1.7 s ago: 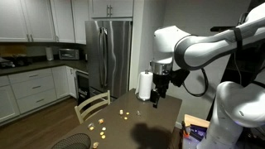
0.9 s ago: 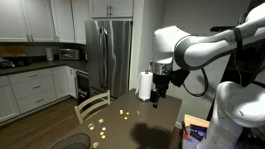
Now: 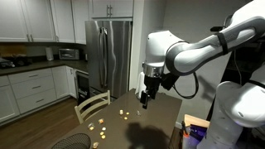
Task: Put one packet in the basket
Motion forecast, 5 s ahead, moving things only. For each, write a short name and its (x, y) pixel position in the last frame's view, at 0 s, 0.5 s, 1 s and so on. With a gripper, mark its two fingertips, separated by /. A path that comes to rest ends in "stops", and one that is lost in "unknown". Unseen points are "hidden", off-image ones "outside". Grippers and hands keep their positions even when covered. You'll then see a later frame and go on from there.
gripper: (153, 99)/(145, 108) (138, 112)/(131, 122) (123, 119)/(118, 130) (114, 126)/(109, 138) (111, 131)/(106, 143) (108, 129)/(104, 141) (108, 128)/(103, 140) (104, 128)/(99, 139) (101, 131)/(96, 142) (98, 133)/(93, 144) (98, 137)/(93, 147)

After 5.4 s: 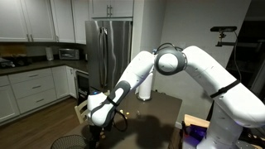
small orange snack packet: (96, 145) (96, 145) (96, 146) (95, 145) (94, 144) (91, 142) (86, 141) (79, 143) hidden hidden hidden
gripper: (98, 140)/outside (97, 144)/outside (96, 146)/outside (99, 145)/(98, 147) (98, 143)/(97, 146) (96, 140)/(95, 143) (90, 138)/(90, 142) (78, 142)/(77, 146) (64, 147)/outside outside outside

